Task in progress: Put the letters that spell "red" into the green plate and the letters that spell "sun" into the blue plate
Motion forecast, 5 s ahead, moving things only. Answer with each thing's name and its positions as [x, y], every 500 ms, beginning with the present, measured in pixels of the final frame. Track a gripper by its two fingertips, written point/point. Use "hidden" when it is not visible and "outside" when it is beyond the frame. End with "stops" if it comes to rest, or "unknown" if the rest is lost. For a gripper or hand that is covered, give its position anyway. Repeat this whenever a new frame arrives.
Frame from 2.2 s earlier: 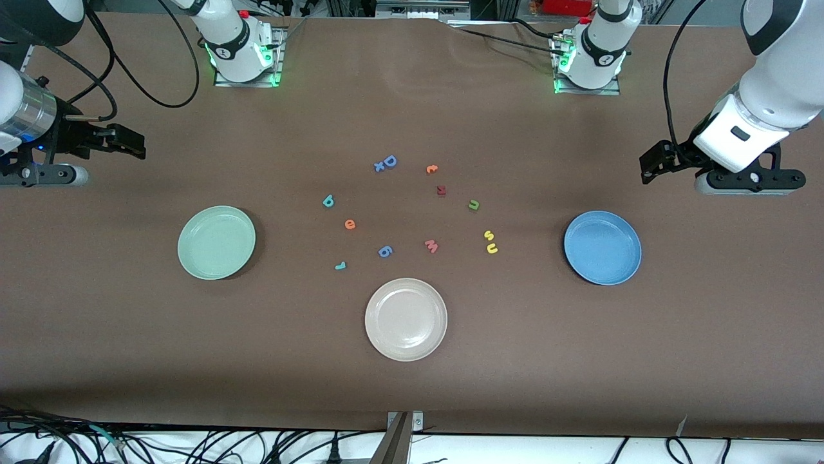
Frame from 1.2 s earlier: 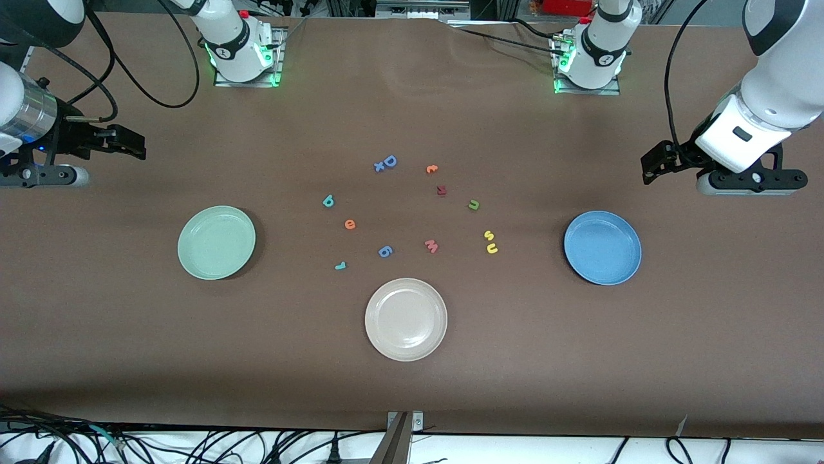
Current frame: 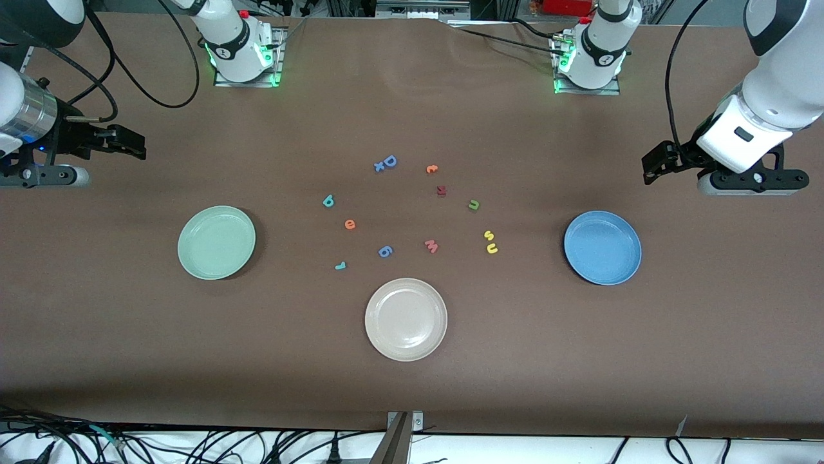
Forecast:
robot's left gripper: [647, 179]/[696, 180] [647, 179]/[696, 180] [647, 179]/[696, 180] [647, 179]/[696, 179] [632, 181]/[680, 182] [575, 192]/[618, 198] [530, 232]/[569, 237] [489, 249]/[524, 253] [478, 252]/[511, 256] [474, 249]/[505, 250] [483, 252]/[493, 252]
robot's right gripper: [92, 155]/[143, 155] [95, 154]/[145, 154] [96, 154]/[146, 154] [102, 154]/[151, 155] [133, 159]/[180, 163] [157, 165]/[203, 171] [191, 179]/[236, 184] [241, 195]/[281, 202] [276, 202]/[313, 210] [307, 209]/[341, 218] [330, 217]/[361, 226]

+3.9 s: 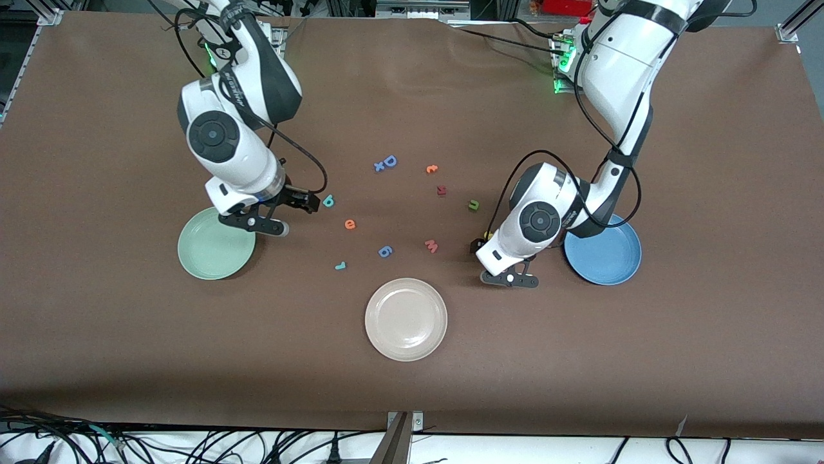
orange letter e: [350, 224] [350, 224] [350, 224] [350, 224] [350, 224] [350, 224] [348, 226] [342, 229] hidden [216, 259] hidden
robot's left gripper: [479, 252]/[512, 256] [473, 249]/[505, 251] [483, 252]/[493, 252] [493, 252]/[503, 252] [538, 252]/[548, 253] [578, 253]/[589, 256] [590, 252]/[605, 257] [565, 247]/[600, 259] [505, 240]/[541, 242] [476, 245]/[509, 239] [473, 244]/[503, 235]
robot's right gripper: [272, 202]/[309, 210] [303, 207]/[336, 217] [328, 216]/[359, 225] [334, 217]/[364, 227] [337, 217]/[363, 226] [343, 221]/[359, 227] [346, 224]/[356, 227] [329, 230]/[339, 234] [261, 244]/[273, 245] [208, 252]/[221, 251] [211, 249]/[246, 250]

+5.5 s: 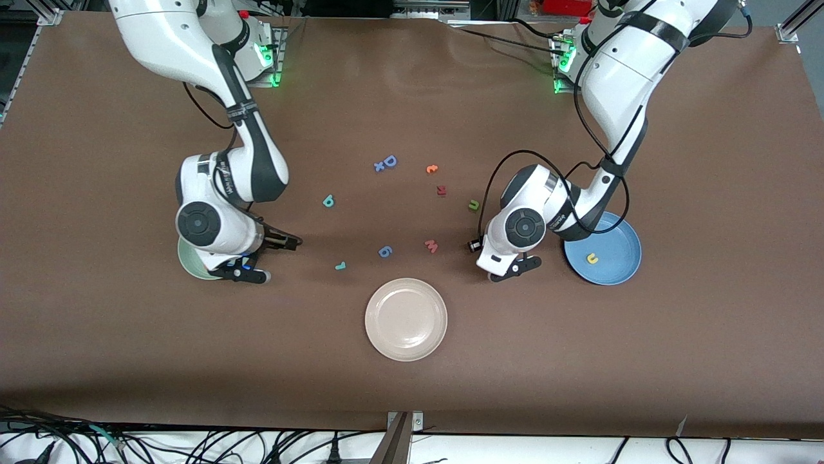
yellow letter s: hidden hidden hidden hidden hidden [546, 236] [592, 240] hidden hidden [592, 246] [592, 246]
robot's left gripper: [477, 243]/[498, 236] [480, 243]/[497, 236] [481, 241]/[494, 236] [486, 237]/[493, 235] [496, 234]/[503, 231] [537, 241]/[544, 240] [587, 245]/[594, 246] [583, 243]/[601, 245] [559, 236]/[593, 243] [494, 217]/[530, 220] [475, 210]/[508, 216]
robot's right gripper: [254, 239]/[288, 245] [289, 229]/[319, 241] [308, 210]/[336, 223] [313, 200]/[340, 213] [318, 201]/[337, 211] [323, 204]/[331, 208] [323, 202]/[331, 206] [280, 219]/[290, 223] [228, 228]/[239, 229] [213, 230]/[242, 232] [253, 238]/[287, 245]

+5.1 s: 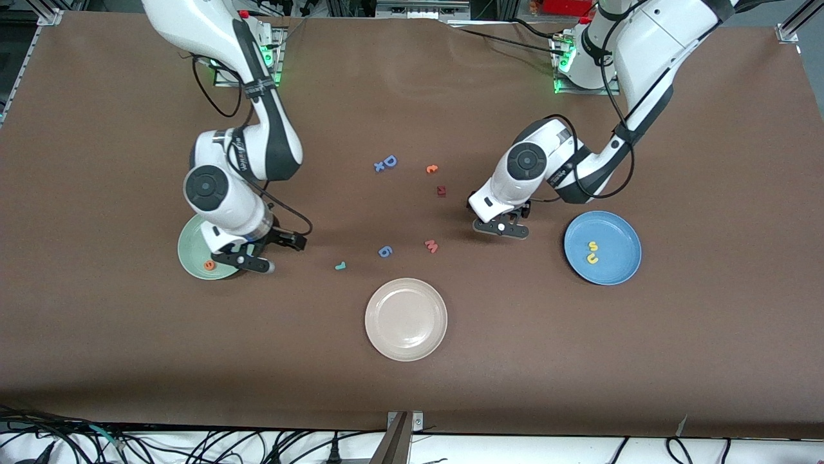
robot's left gripper: [477, 210]/[509, 215] [460, 201]/[492, 206] [461, 203]/[484, 208] [469, 208]/[478, 209] [485, 210]/[495, 212] [552, 226]/[561, 230] [599, 233]/[608, 239] [610, 234]/[621, 240] [605, 236]/[636, 255] [608, 222]/[643, 241] [615, 203]/[658, 220]
robot's right gripper: [262, 239]/[295, 247] [299, 249]/[330, 262] [315, 255]/[345, 269] [319, 256]/[348, 269] [330, 262]/[345, 269] [333, 264]/[339, 267] [333, 265]/[339, 268] [310, 265]/[317, 267] [264, 258]/[271, 259] [234, 250]/[241, 251] [223, 248]/[230, 248]

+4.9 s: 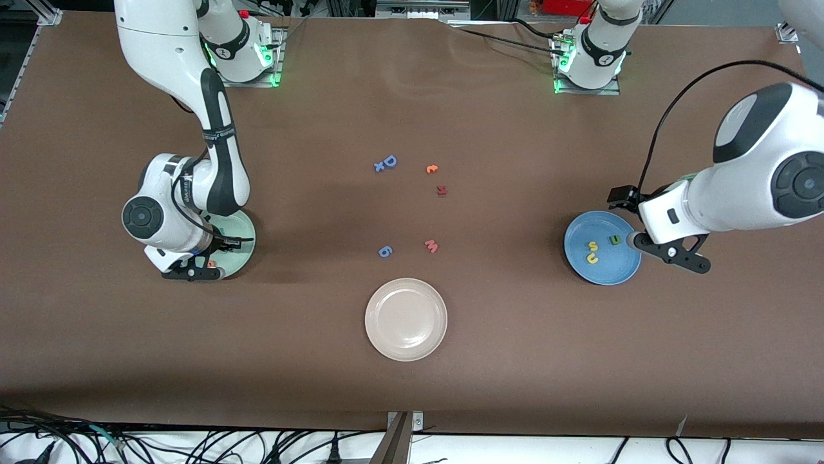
robot's left gripper: [614, 204]/[655, 221] [650, 206]/[697, 214] [655, 205]/[708, 210] [657, 180]/[710, 183] [656, 172]/[705, 175] stops
robot's right gripper: [223, 248]/[230, 248] [212, 247]/[238, 248] [219, 239]/[253, 242] [229, 227]/[264, 234] [229, 218]/[266, 225] [184, 200]/[224, 206] [145, 178]/[190, 183] [120, 154]/[168, 159] [104, 150]/[153, 155] [96, 137]/[145, 141] [93, 136]/[142, 140]

